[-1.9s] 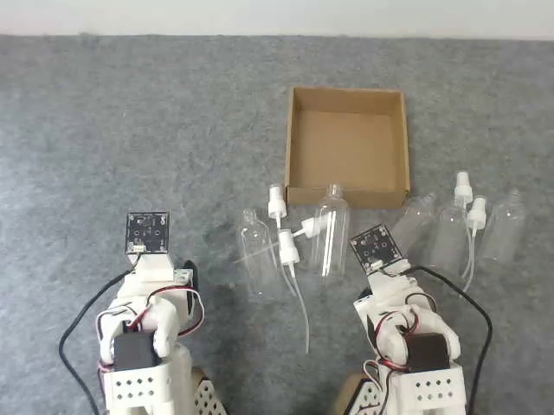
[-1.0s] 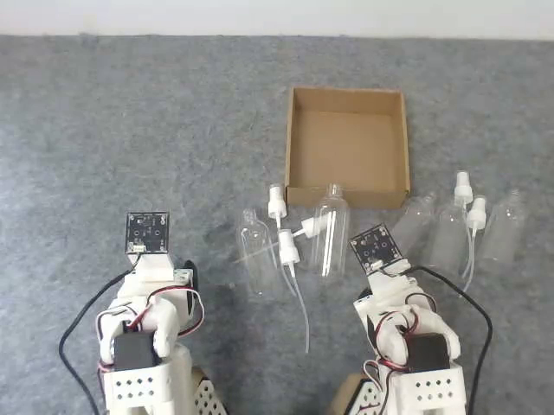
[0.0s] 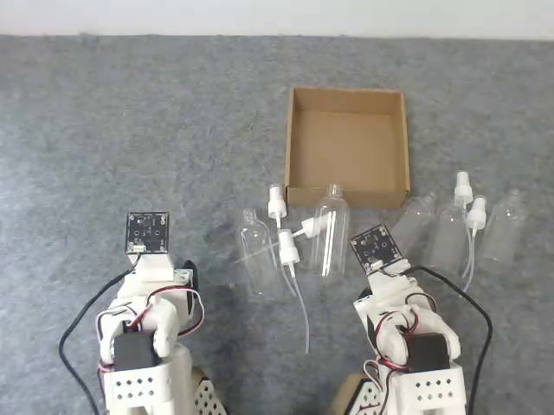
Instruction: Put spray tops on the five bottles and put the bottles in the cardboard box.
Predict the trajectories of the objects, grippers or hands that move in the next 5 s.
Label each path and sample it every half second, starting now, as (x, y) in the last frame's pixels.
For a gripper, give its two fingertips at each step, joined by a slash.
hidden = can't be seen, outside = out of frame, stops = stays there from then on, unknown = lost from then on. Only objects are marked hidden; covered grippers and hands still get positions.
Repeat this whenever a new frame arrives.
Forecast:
left gripper: (161, 266)/(190, 262) (161, 266)/(190, 262) (161, 266)/(190, 262) (161, 266)/(190, 262) (161, 266)/(190, 262) (161, 266)/(190, 262) (161, 266)/(190, 262) (161, 266)/(190, 262) (166, 266)/(195, 262) (182, 265)/(211, 264) (189, 265)/(217, 265)
right gripper: (364, 291)/(381, 284) (364, 291)/(381, 284) (364, 291)/(381, 284) (364, 291)/(381, 284) (364, 291)/(381, 284) (364, 291)/(381, 284) (364, 291)/(381, 284) (364, 291)/(381, 284) (364, 291)/(381, 284) (362, 278)/(380, 272) (361, 260)/(381, 255)

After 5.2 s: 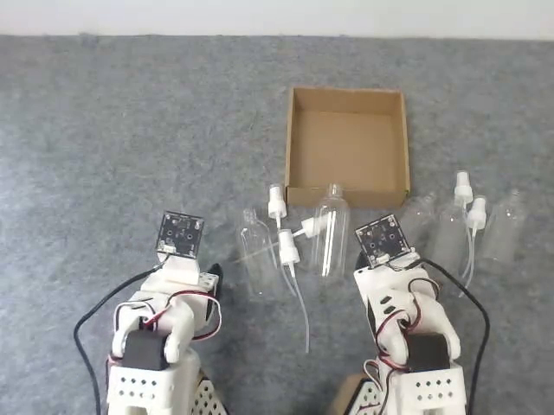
clear plastic bottle: (258, 255) (258, 255) (258, 255) (258, 255) (258, 255) (258, 255) (258, 255) (258, 255) (255, 257) (244, 253) (227, 237)
left gripper: (188, 265)/(216, 265) (188, 265)/(216, 265) (188, 265)/(216, 265) (188, 265)/(216, 265) (185, 265)/(214, 264) (166, 252)/(194, 248) (146, 223)/(172, 217) (202, 217)/(227, 224) (236, 232)/(265, 241) (234, 235)/(264, 242) (219, 216)/(249, 224)
right gripper: (361, 254)/(382, 249) (397, 233)/(421, 228) (464, 196)/(489, 196) (490, 195)/(517, 201) (486, 215)/(519, 222) (486, 229)/(521, 235) (488, 252)/(522, 253) (484, 255)/(518, 253) (484, 258)/(517, 254) stops

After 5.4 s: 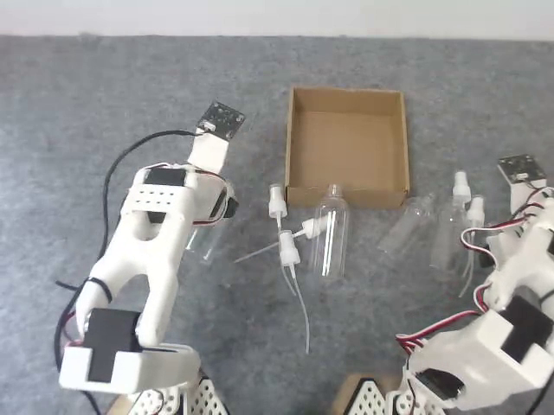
white spray top with tube: (280, 225) (280, 225) (280, 225) (280, 225) (279, 225) (278, 226) (268, 228) (242, 231) (237, 234) (251, 246) (251, 246)
left gripper: (208, 201)/(236, 209) (229, 173)/(259, 179) (261, 192)/(283, 196) (262, 192)/(283, 196) (262, 192)/(284, 197) (263, 194)/(285, 198) (262, 194)/(285, 199) (253, 189)/(279, 195) (250, 189)/(276, 195) (248, 211)/(269, 218) (246, 218)/(265, 225)

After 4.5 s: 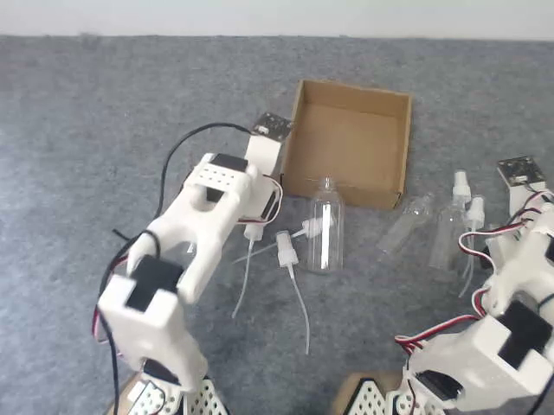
white spray top with tube: (251, 246) (251, 246) (233, 238) (223, 221) hidden hidden hidden hidden hidden hidden hidden
left gripper: (248, 211)/(269, 218) (246, 218)/(265, 225) (242, 215)/(259, 222) (223, 199)/(242, 204) (186, 200)/(211, 198) (185, 203)/(211, 202) stops
right gripper: (484, 264)/(517, 259) (484, 264)/(517, 259) (484, 264)/(517, 259) (484, 264)/(517, 259) (488, 262)/(520, 257) (503, 253)/(532, 250) (517, 245)/(544, 242) (522, 244)/(549, 242) (512, 251)/(541, 246) (516, 231)/(544, 225) (524, 231)/(549, 223)

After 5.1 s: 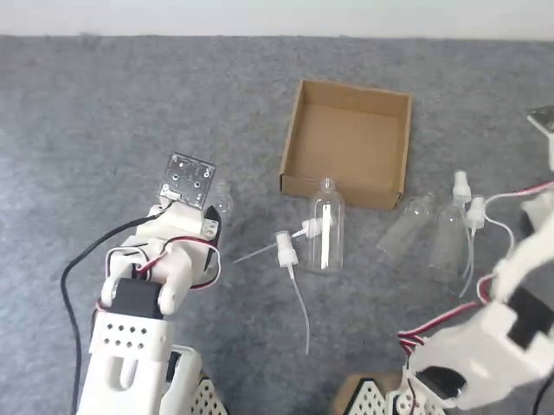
left gripper: (185, 207)/(212, 207) (185, 207)/(212, 207) (185, 207)/(212, 206) (185, 207)/(213, 206) (186, 207)/(213, 207) (186, 208)/(213, 208) (184, 207)/(211, 207) (177, 201)/(205, 200) stops
right gripper: (526, 232)/(551, 223) outside outside (486, 216)/(512, 209) (459, 234)/(484, 228) (425, 256)/(449, 251) (402, 272)/(425, 268) (399, 282)/(422, 278) (397, 295)/(420, 290) stops

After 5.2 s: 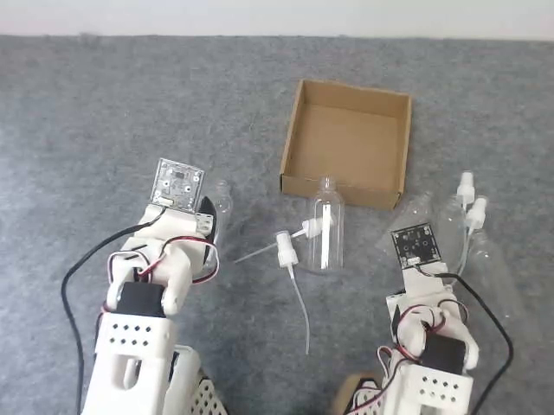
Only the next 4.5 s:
clear plastic bottle: (496, 277) (496, 277) (496, 277) hidden hidden hidden hidden hidden (522, 270) hidden
right gripper: (397, 295)/(420, 290) (415, 282)/(446, 272) (433, 269)/(472, 255) (460, 255)/(501, 241) (476, 251)/(514, 239) (472, 258)/(509, 248) (480, 259)/(515, 251) (488, 259)/(521, 254) (492, 256)/(525, 252) (480, 259)/(514, 255)

